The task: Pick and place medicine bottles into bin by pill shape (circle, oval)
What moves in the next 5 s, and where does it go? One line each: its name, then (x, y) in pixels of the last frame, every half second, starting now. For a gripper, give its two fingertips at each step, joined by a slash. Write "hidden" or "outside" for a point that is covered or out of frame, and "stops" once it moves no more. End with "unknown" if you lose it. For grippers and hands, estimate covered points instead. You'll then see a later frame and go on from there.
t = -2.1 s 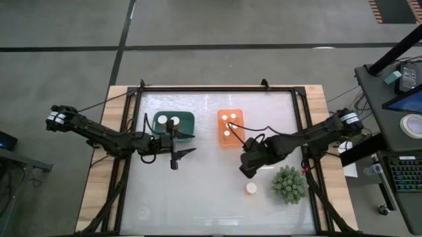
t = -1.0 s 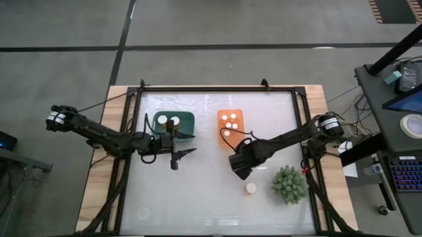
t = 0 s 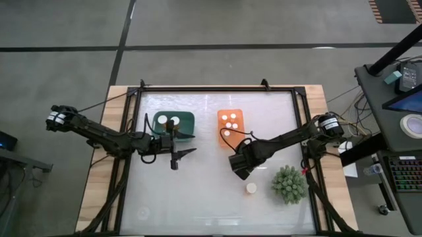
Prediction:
robot's right gripper: (248, 165)/(252, 160) (248, 164)/(251, 161) (247, 162)/(249, 158) (242, 153)/(244, 149) (239, 137)/(242, 133) (236, 136)/(238, 132) (235, 137)/(237, 133) (234, 139)/(237, 133) (234, 137)/(238, 131) (233, 151)/(236, 144) (225, 166)/(225, 159)

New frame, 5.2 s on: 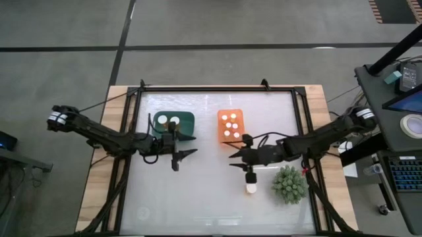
robot's left gripper: (196, 139)/(197, 149) (205, 147)/(206, 156) (222, 154)/(223, 164) (239, 162)/(241, 173) (254, 170)/(255, 181) (256, 168)/(258, 178) (256, 169)/(257, 180) (255, 173)/(257, 186) (252, 180)/(253, 193) (250, 183)/(251, 196) (252, 183)/(253, 196)
robot's right gripper: (229, 164)/(228, 159) (241, 163)/(240, 159) (250, 160)/(249, 158) (260, 155)/(260, 152) (265, 152)/(265, 149) stops

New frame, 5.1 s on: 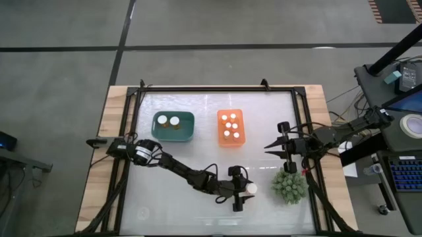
large amber bottle with white cap: (251, 189) (251, 185) (250, 180) (244, 169) (224, 151) (203, 132) (185, 118) (185, 121) (186, 122) (186, 122) hidden
robot's left gripper: (252, 183)/(253, 196) (252, 181)/(253, 190) (251, 174)/(254, 183) (247, 163)/(249, 173) (219, 136)/(224, 145) (191, 117)/(198, 121) (182, 114)/(189, 117) (182, 116)/(190, 118) (183, 117)/(190, 119) (182, 117)/(191, 119) (185, 117)/(194, 121)
robot's right gripper: (266, 152)/(265, 149) (266, 152)/(265, 149) (267, 155)/(266, 152) (274, 151)/(274, 148) stops

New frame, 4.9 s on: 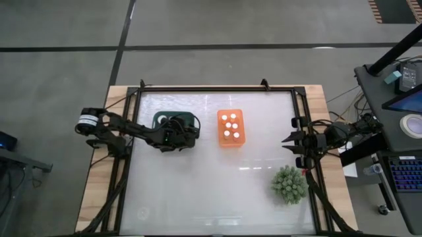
robot's left gripper: (183, 116)/(192, 119) (198, 122)/(204, 130) (185, 139)/(186, 145) (172, 139)/(172, 139) (169, 141)/(169, 141) (164, 140)/(164, 140) stops

